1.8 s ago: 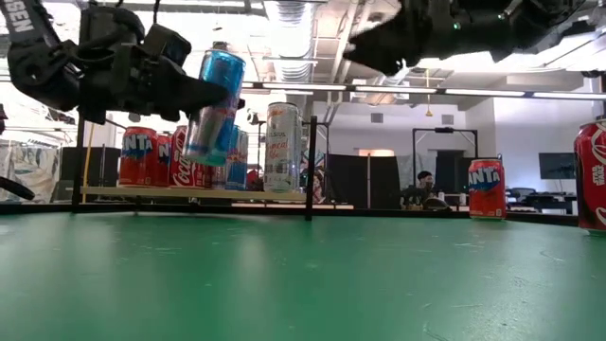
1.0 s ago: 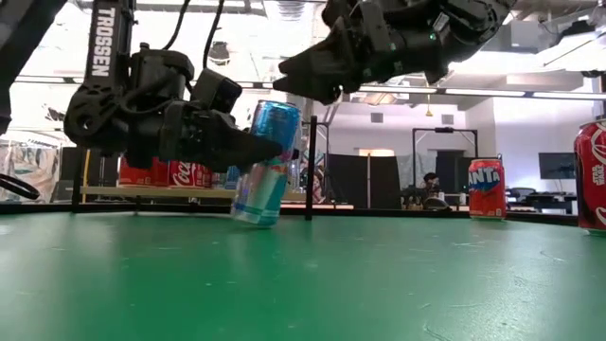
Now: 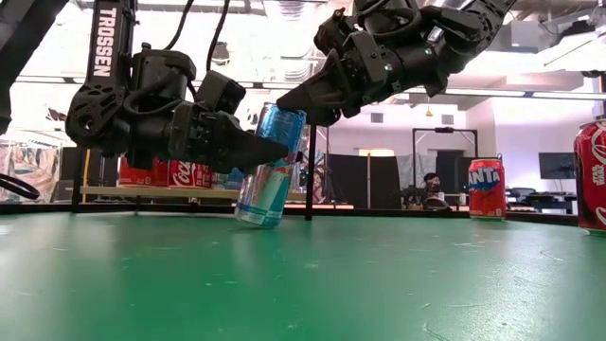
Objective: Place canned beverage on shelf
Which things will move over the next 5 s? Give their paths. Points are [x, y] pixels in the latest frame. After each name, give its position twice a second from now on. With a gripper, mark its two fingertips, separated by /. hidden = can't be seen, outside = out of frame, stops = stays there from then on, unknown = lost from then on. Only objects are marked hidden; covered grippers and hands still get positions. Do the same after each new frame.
blue and silver Red Bull can: [271, 165] [281, 166] [283, 167] [287, 169] [297, 165] [275, 150] [253, 135] [236, 135] [231, 139] [229, 141] [239, 145]
robot's left gripper: [298, 154]/[287, 149] [306, 152]/[301, 144] [308, 150]/[303, 142] [310, 150]/[305, 139] [312, 147]/[306, 136] [310, 148]/[304, 140] [279, 107]/[275, 96] [243, 113]/[245, 111] [237, 122]/[241, 119] [235, 120]/[243, 115] [241, 122]/[251, 120]
robot's right gripper: [282, 106]/[276, 121] [282, 111]/[279, 125] [282, 118]/[282, 131] [290, 128]/[289, 138] [293, 117]/[289, 127] [289, 121]/[286, 133] [325, 74]/[318, 87] [336, 93]/[329, 102] [333, 94]/[327, 102] [329, 89]/[324, 98] [327, 86]/[322, 95]

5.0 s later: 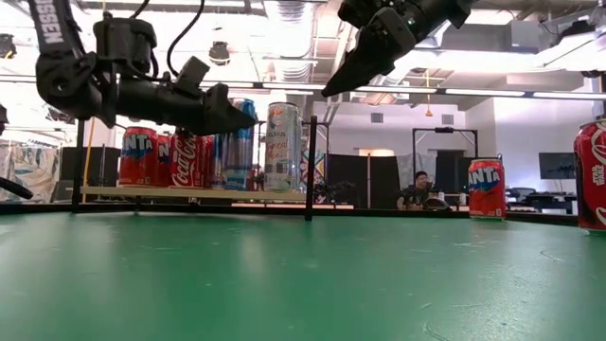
robot's left gripper: [241, 122]/[251, 120] [236, 137]/[248, 135] [234, 140]/[249, 138] [231, 104]/[245, 101] [220, 69]/[223, 60] [187, 119]/[168, 108] [179, 128]/[161, 123] [207, 91]/[212, 89] [240, 92]/[256, 89] [239, 113]/[258, 113] [239, 126]/[256, 128]
robot's right gripper: [327, 86]/[322, 95] [328, 88]/[323, 96] [327, 87]/[323, 96] [326, 86]/[321, 94] [276, 45]/[280, 58] [238, 80]/[245, 88] [230, 100]/[240, 107] [287, 36]/[288, 49] [366, 18]/[361, 35] [386, 23]/[379, 38] [396, 35]/[391, 48]

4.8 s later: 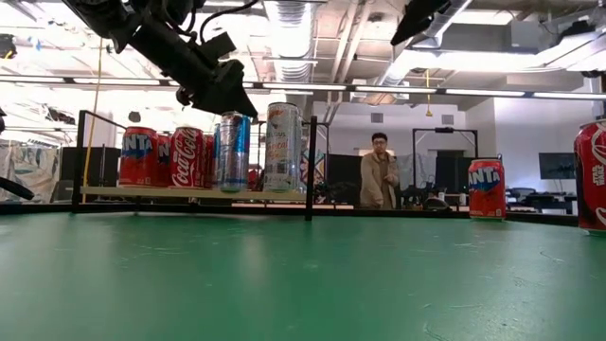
robot's left gripper: [237, 116]/[255, 116] [239, 125]/[256, 129] [234, 101]/[251, 102] [221, 113]/[240, 114] [226, 125]/[244, 128] [230, 126]/[241, 131] [245, 126]/[249, 126] [243, 128]/[244, 129] [240, 130]/[242, 131] [238, 117]/[241, 117] [217, 99]/[225, 101]

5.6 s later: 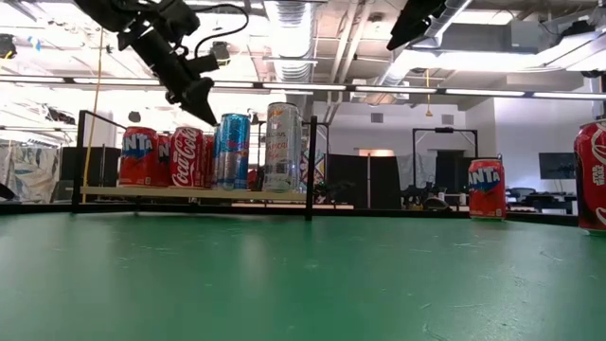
blue and silver Red Bull can: [225, 157] hidden hidden hidden [237, 157] stops
robot's left gripper: [216, 124]/[216, 124] [221, 135]/[221, 135] [224, 134]/[224, 134] [221, 120]/[221, 120] [225, 132]/[225, 132] [228, 142]/[228, 142] [230, 133]/[230, 133] [222, 126]/[222, 126] [225, 126]/[225, 126] [218, 95]/[218, 95] [227, 86]/[227, 86]
robot's right gripper: [389, 36]/[386, 50] [389, 36]/[386, 50] [389, 36]/[386, 50] [390, 36]/[386, 51] [389, 36]/[386, 50] [388, 35]/[385, 49] [388, 35]/[384, 49] [388, 35]/[384, 49] [388, 35]/[384, 49] [388, 31]/[384, 46] [417, 96]/[433, 102]

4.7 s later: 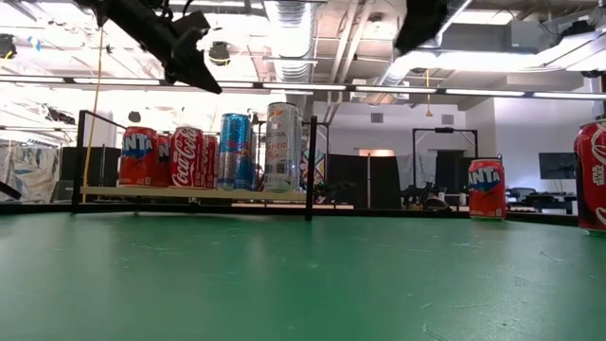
red Coca-Cola can: [604, 177] [604, 177] [604, 177] [604, 177] [604, 177] [582, 171] [431, 143] [313, 142] [271, 169] [266, 175] [266, 175]
robot's left gripper: [221, 92]/[221, 92] [226, 67]/[226, 67] [231, 47]/[231, 47] [230, 47]/[230, 47] [231, 42]/[231, 42] [231, 43]/[231, 43] [228, 49]/[228, 49] [211, 63]/[211, 63] [200, 58]/[200, 58] [200, 58]/[200, 58] [222, 52]/[222, 51]
robot's right gripper: [390, 47]/[394, 58] [433, 122]/[450, 132] [512, 76]/[538, 87] outside [595, 138]/outside [579, 127]/outside [445, 80]/[458, 97] [297, 87]/[302, 103] [278, 133]/[280, 144] [274, 110]/[274, 128] [361, 70]/[353, 93]

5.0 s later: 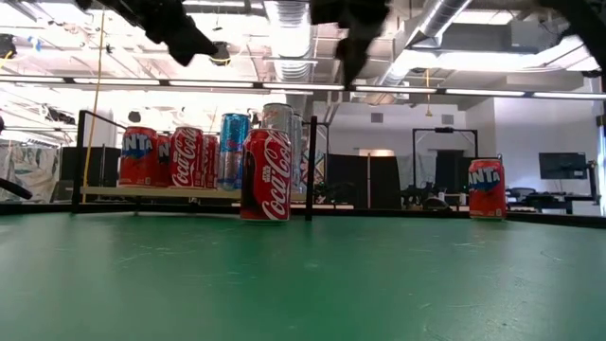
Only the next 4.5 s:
red Coca-Cola can: [266, 175] [266, 175] [266, 175] [266, 175] [266, 175] [266, 175] [243, 169] [214, 161] [185, 153] [179, 153]
robot's left gripper: [219, 51]/[219, 50] [267, 73]/[259, 64] [279, 114]/[278, 96] [283, 121]/[277, 116] [284, 140]/[280, 138] [279, 145]/[272, 141] [270, 109]/[262, 102] [213, 85]/[207, 80] [195, 120]/[192, 120] [189, 126]/[188, 126]
robot's right gripper: [354, 70]/[346, 92] [399, 125]/[393, 136] [400, 132]/[397, 142] [392, 125]/[391, 136] [387, 122]/[387, 132] [386, 124]/[387, 133] [385, 123]/[386, 133] [382, 120]/[383, 130] stops

